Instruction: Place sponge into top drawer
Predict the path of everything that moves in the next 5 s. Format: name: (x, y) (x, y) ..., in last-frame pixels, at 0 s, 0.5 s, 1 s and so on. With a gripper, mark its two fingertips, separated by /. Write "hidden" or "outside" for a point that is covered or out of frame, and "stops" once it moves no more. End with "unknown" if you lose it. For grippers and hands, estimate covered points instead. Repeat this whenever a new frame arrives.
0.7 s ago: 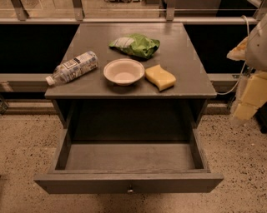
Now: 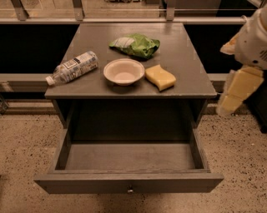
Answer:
yellow sponge: (161, 78) (161, 78) (161, 78) (161, 78) (161, 77) (162, 77) (162, 76) (175, 77) (171, 96) (166, 111) (165, 112)
robot gripper: (222, 114)/(221, 50) (192, 94)/(198, 41) (168, 87)/(181, 45) (160, 89)/(176, 55) (158, 88)/(173, 61) (160, 86)/(170, 66) (161, 83)/(167, 71) (173, 84)/(180, 71) (170, 105)/(176, 89) (167, 121)/(171, 103) (166, 121)/(169, 104)

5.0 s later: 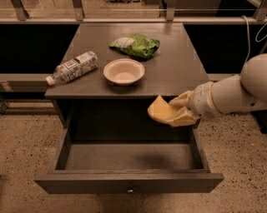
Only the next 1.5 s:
yellow sponge: (165, 112) (161, 128) (159, 138) (158, 138)
robot gripper: (166, 121)/(169, 104) (162, 137)/(164, 121) (160, 147)/(161, 131) (159, 147)/(160, 131)

